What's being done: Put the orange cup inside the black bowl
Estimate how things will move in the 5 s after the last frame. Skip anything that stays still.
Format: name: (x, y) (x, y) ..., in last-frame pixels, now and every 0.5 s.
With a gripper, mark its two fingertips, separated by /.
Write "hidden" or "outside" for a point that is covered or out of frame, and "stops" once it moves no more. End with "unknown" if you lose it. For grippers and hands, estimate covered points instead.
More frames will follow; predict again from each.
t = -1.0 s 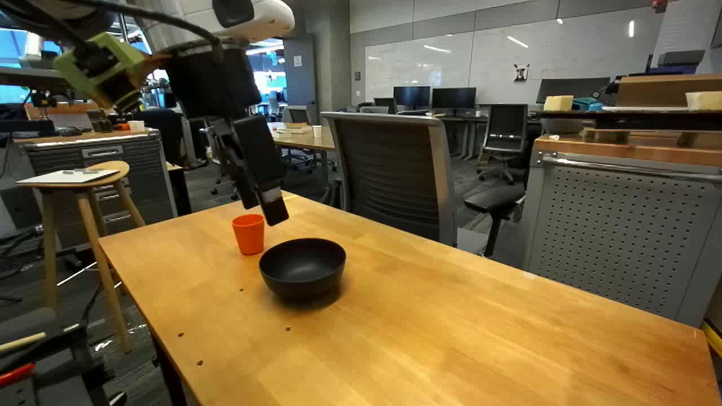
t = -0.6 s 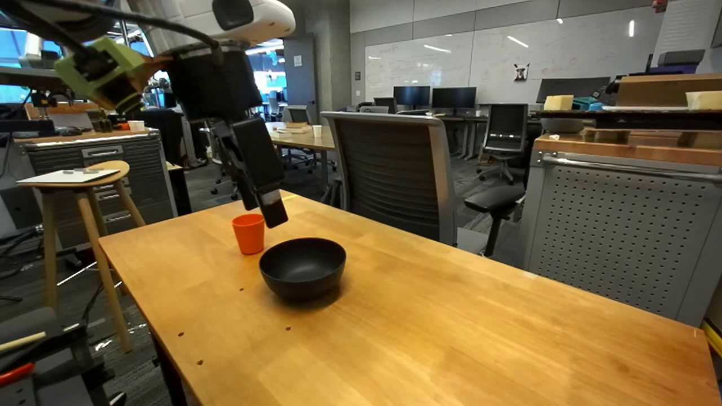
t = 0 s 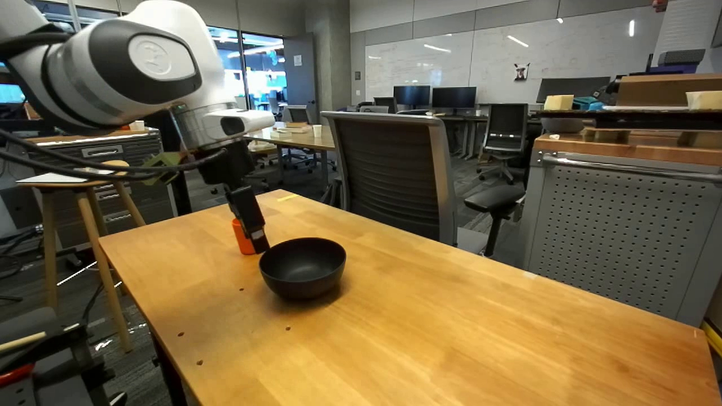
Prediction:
orange cup: (249, 235) (248, 234) (245, 231) (242, 223) (243, 224) (245, 225) (240, 230) (239, 230) (274, 204) (319, 209) (299, 254)
gripper: (264, 251)/(253, 238) (273, 224)/(258, 218) (264, 231)/(250, 226) (266, 211)/(251, 210) (272, 196)/(257, 197) (268, 222)/(254, 221) (259, 245)/(250, 242) (248, 244)/(247, 243) (286, 219)/(284, 218) (332, 224)/(331, 223) (301, 287)/(301, 285)

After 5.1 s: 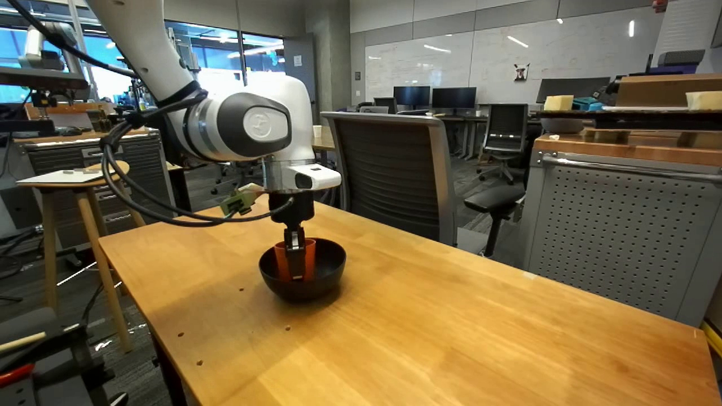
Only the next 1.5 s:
gripper: (299, 288)/(299, 286) (312, 270)/(307, 263) (343, 195)/(322, 192) unknown

